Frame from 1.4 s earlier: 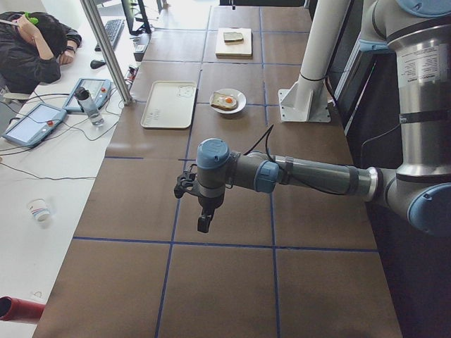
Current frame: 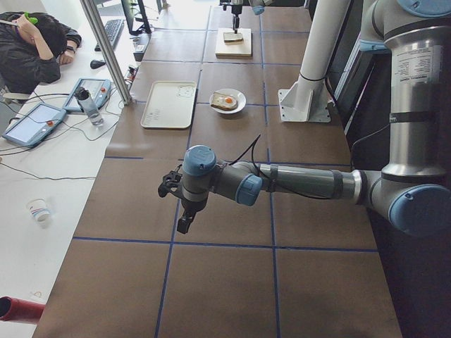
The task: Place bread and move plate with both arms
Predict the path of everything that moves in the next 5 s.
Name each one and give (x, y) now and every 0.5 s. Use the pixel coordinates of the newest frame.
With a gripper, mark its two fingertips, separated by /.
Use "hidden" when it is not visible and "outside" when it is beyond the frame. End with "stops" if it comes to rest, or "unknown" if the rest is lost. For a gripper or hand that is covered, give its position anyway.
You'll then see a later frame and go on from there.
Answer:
plain bread slice: (233, 37) (233, 37) (234, 38) (234, 38) (234, 38) (231, 38) (224, 37) (220, 57) (218, 80) (224, 93) (225, 97)
right gripper: (235, 34)/(235, 30) (235, 34)/(235, 31) (235, 34)/(235, 32) (235, 34)/(235, 32) (235, 34)/(235, 32) (233, 32)/(233, 30) (226, 30)/(226, 28) (224, 50)/(224, 47) (222, 72)/(222, 70) (228, 86)/(229, 84) (231, 90)/(231, 88)

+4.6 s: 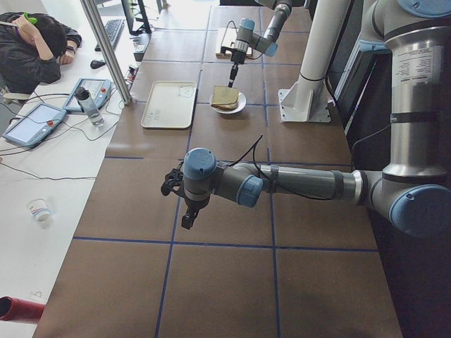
left gripper: (185, 229)/(188, 224) (185, 228)/(188, 223) (185, 228)/(188, 223) (183, 225)/(186, 220) (180, 221)/(184, 216) (180, 213)/(184, 208) (187, 195)/(191, 190) (203, 168)/(206, 163) (214, 146)/(218, 143) (224, 126)/(228, 124) (229, 116)/(232, 114)
right gripper: (230, 88)/(230, 86) (231, 91)/(232, 88) (232, 94)/(233, 91) (227, 87)/(228, 84) (216, 72)/(216, 68) (208, 54)/(209, 50) (212, 32)/(213, 29) (224, 15)/(225, 12) (230, 10)/(231, 7) (234, 8)/(235, 6) (236, 8)/(237, 6)

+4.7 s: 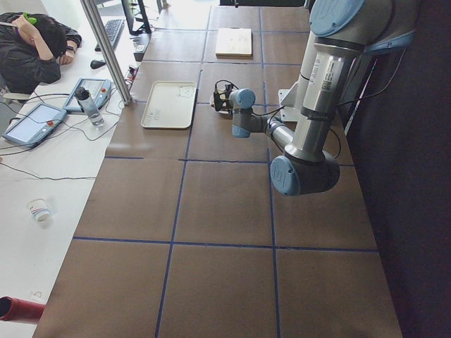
plain bread slice: (226, 99) (226, 99) (226, 99) (226, 99) (226, 99) (226, 99) (226, 97) (225, 95) (223, 92) (216, 91) (199, 92)
white plate: (228, 101) (228, 101) (228, 101) (228, 101) (228, 101) (228, 100) (227, 99) (226, 96) (225, 94) (218, 93) (200, 94)
toast with fried egg: (224, 101) (224, 101) (224, 101) (224, 101) (224, 101) (224, 101) (224, 100) (222, 97) (221, 95) (214, 94) (197, 95)
left gripper: (228, 116)/(233, 115) (230, 116)/(232, 113) (231, 115)/(232, 111) (231, 115)/(231, 110) (230, 115)/(231, 110) (230, 113)/(231, 110) (230, 111)/(230, 109) (229, 108)/(229, 106) (228, 105)/(228, 103) (222, 104)/(222, 101) (207, 105)/(208, 102)

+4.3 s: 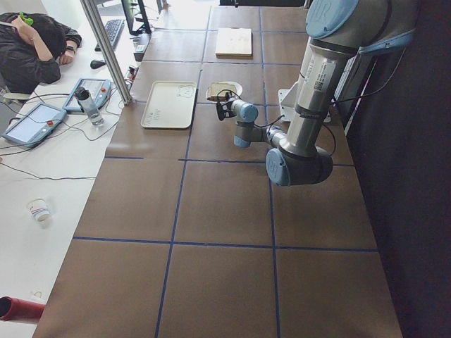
plain bread slice: (223, 90) (205, 92) (188, 93) (171, 94) stops
white plate: (224, 92) (207, 94) (189, 95) (172, 97) stops
toast with fried egg: (221, 93) (203, 95) (186, 97) (169, 98) stops
left gripper: (228, 104)/(228, 101) (213, 104)/(213, 102) (198, 105)/(199, 103) (183, 106)/(184, 103) (182, 108)/(183, 105) (181, 110)/(182, 106) (181, 113)/(182, 109) (181, 119)/(184, 116) (182, 125)/(185, 123) (179, 141)/(176, 136) (176, 176)/(169, 171)

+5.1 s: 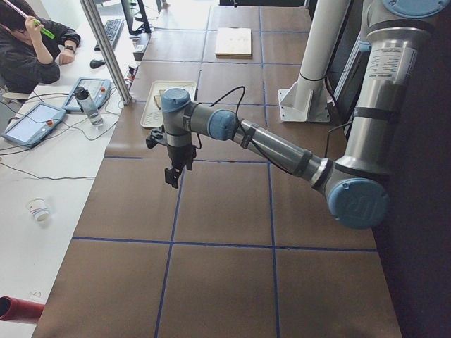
left gripper: (175, 188)/(168, 183) (190, 211)/(184, 206) (204, 234)/(201, 228) (216, 252)/(214, 246) stops

